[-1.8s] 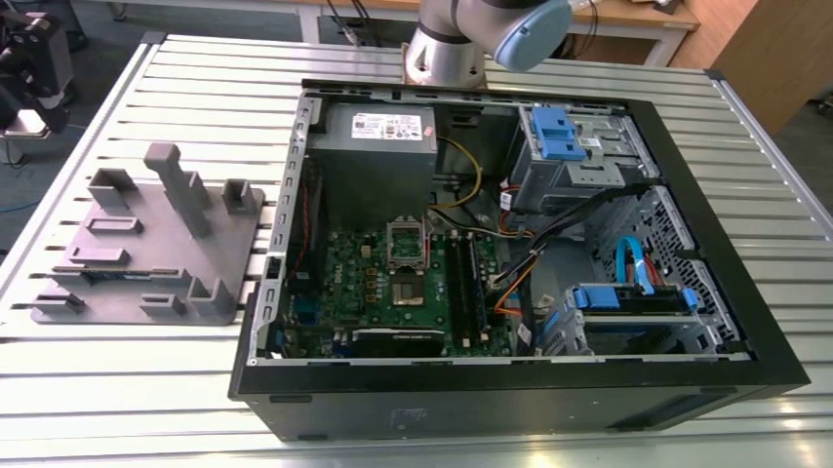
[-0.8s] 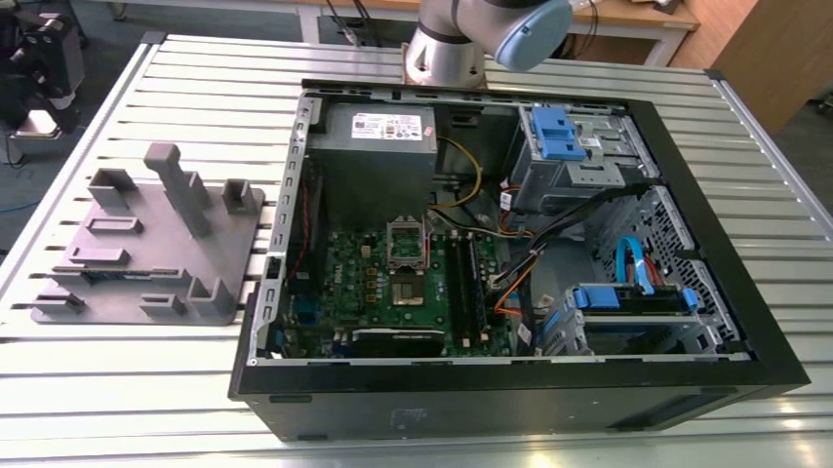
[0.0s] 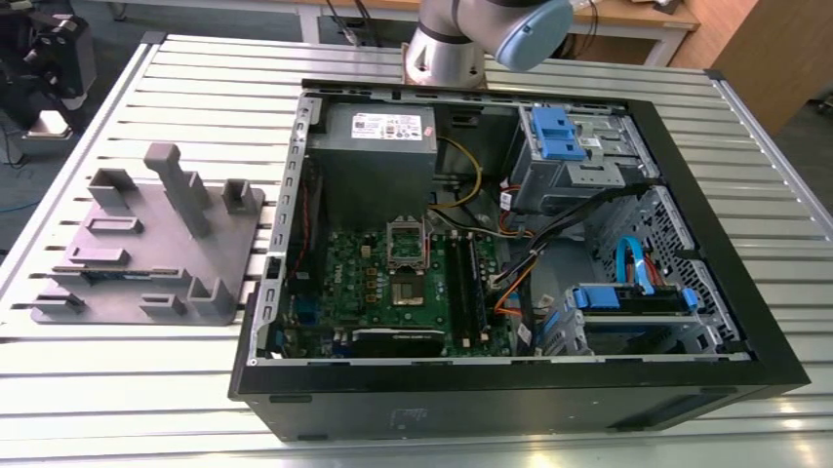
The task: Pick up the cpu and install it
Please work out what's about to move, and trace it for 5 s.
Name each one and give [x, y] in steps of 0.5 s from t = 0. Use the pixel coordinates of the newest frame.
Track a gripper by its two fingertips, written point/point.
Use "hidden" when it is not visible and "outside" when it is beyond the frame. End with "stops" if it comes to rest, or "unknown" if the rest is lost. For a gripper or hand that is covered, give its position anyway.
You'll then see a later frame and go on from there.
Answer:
square silver CPU: [48, 124] [55, 124] [62, 124] [74, 124] [87, 125] [99, 126] [114, 126] [132, 127] [150, 128] [168, 129] [186, 130]
gripper: [81, 142]/[38, 141] [87, 142]/[43, 141] [94, 142]/[51, 141] [104, 142]/[61, 141] [115, 142]/[72, 141] [128, 142]/[85, 142] [142, 143]/[100, 142] [158, 143]/[116, 142] [175, 143]/[132, 142] [192, 143]/[151, 143] [211, 144]/[169, 143]

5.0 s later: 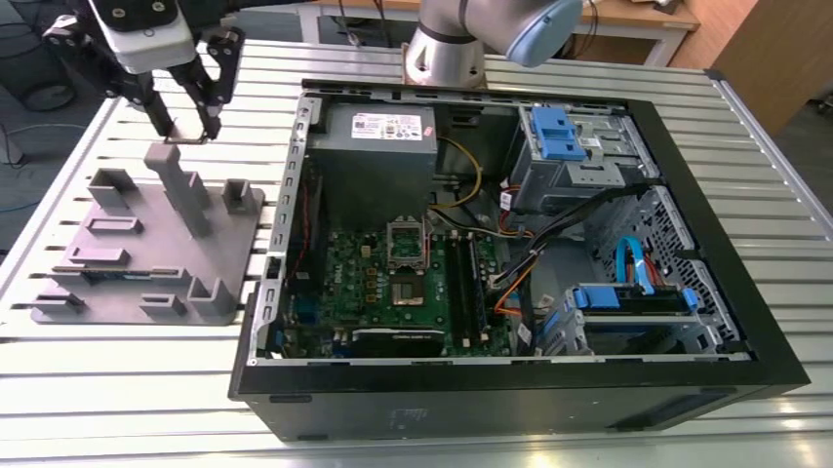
square silver CPU: [186, 130] [204, 131] [222, 131] [241, 132] [262, 133] [282, 134] [303, 135] [323, 136] [344, 136] [365, 137] [385, 138]
gripper: [211, 144]/[169, 143] [229, 144]/[188, 143] [248, 144]/[207, 144] [267, 144]/[226, 144] [286, 145]/[246, 144] [306, 145]/[266, 144] [327, 145]/[287, 144] [348, 145]/[308, 145] [369, 146]/[329, 145] [389, 146]/[350, 145] [409, 146]/[370, 146]

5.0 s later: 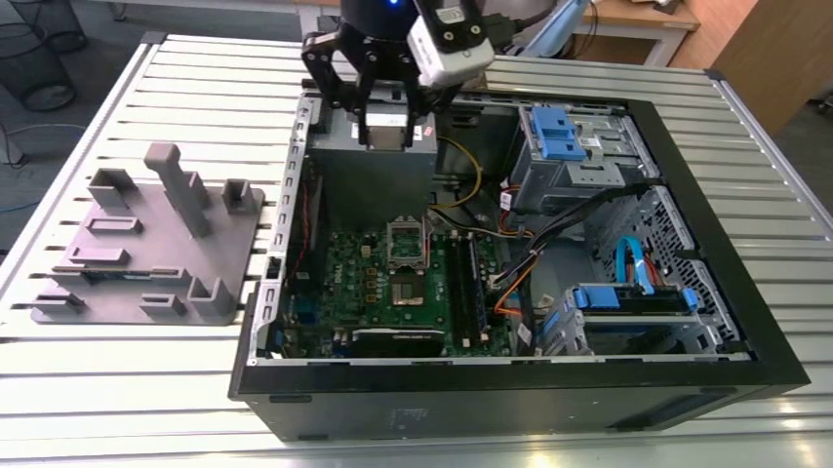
square silver CPU: [385, 138] [395, 138] [405, 139] [415, 140] [424, 140] [428, 142] [428, 146] [428, 149] [428, 153] [428, 156] [428, 161]
gripper: [409, 146]/[370, 146] [425, 146]/[387, 146] [439, 147]/[401, 146] [448, 147]/[410, 146] [448, 147]/[410, 146] [448, 148]/[410, 148] [449, 152]/[411, 151] [449, 155]/[411, 155] [449, 159]/[411, 158] [450, 162]/[411, 162] [450, 166]/[411, 165]

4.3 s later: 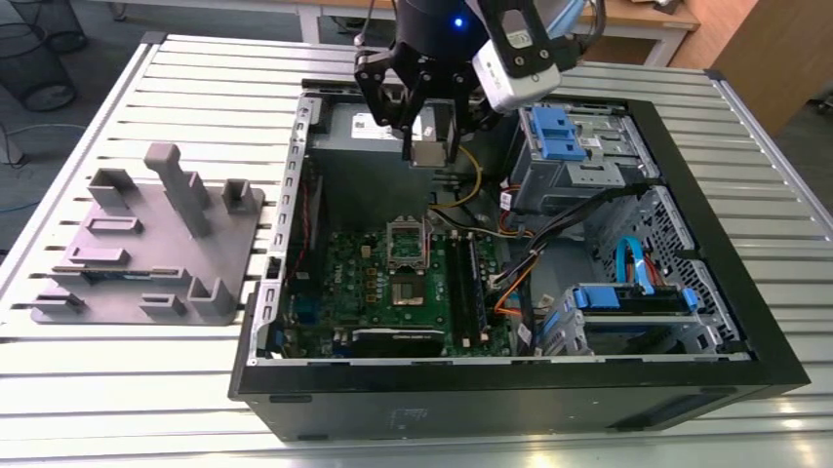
square silver CPU: [428, 155] [428, 159] [428, 164] [428, 168] [428, 173] [427, 182] [427, 190] [426, 198] [425, 203] stops
gripper: [450, 161]/[411, 160] [450, 164]/[411, 164] [450, 168]/[411, 167] [450, 173]/[411, 172] [450, 179]/[411, 179] [450, 190]/[411, 189] [449, 199]/[411, 198] [448, 206]/[410, 206] [447, 211]/[410, 211] stops

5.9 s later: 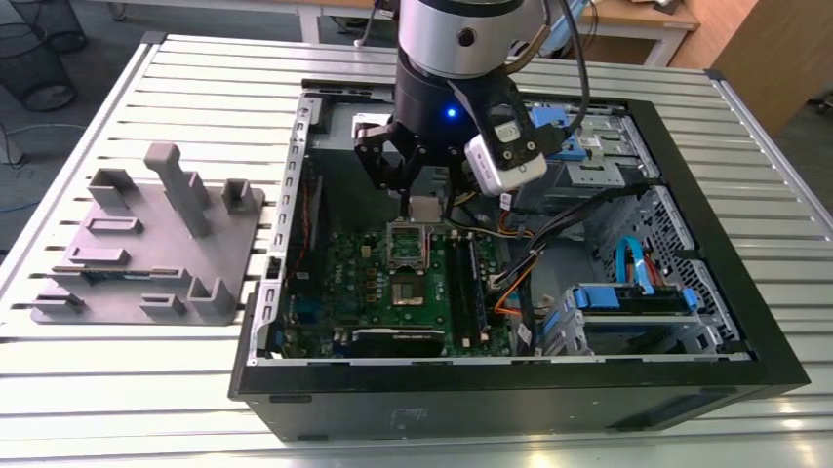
square silver CPU: [424, 209] [424, 209] [424, 210] [424, 211] [424, 211] [424, 211] [424, 212] [424, 213] [425, 218] [425, 224] [426, 226]
gripper: [447, 216]/[410, 216] [447, 217]/[410, 217] [447, 218]/[410, 217] [447, 218]/[410, 218] [447, 219]/[410, 219] [447, 219]/[410, 219] [447, 219]/[410, 219] [447, 220]/[410, 219] [448, 225]/[410, 224] [448, 233]/[410, 233] [448, 234]/[410, 234]

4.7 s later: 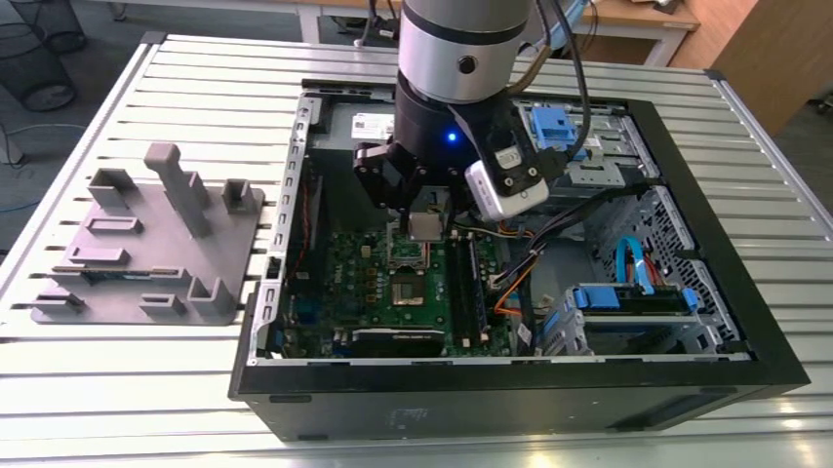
square silver CPU: [426, 226] [426, 226] [426, 226] [426, 231] [425, 238] [424, 247] [423, 253] [421, 260] [416, 265] [413, 269] [412, 273]
gripper: [448, 234]/[410, 234] [448, 234]/[410, 234] [448, 234]/[410, 234] [448, 236]/[411, 236] [448, 245]/[411, 245] [448, 254]/[410, 254] [447, 262]/[410, 262] [444, 267]/[408, 267] [438, 271]/[403, 272] [436, 276]/[401, 277] [435, 281]/[401, 281]

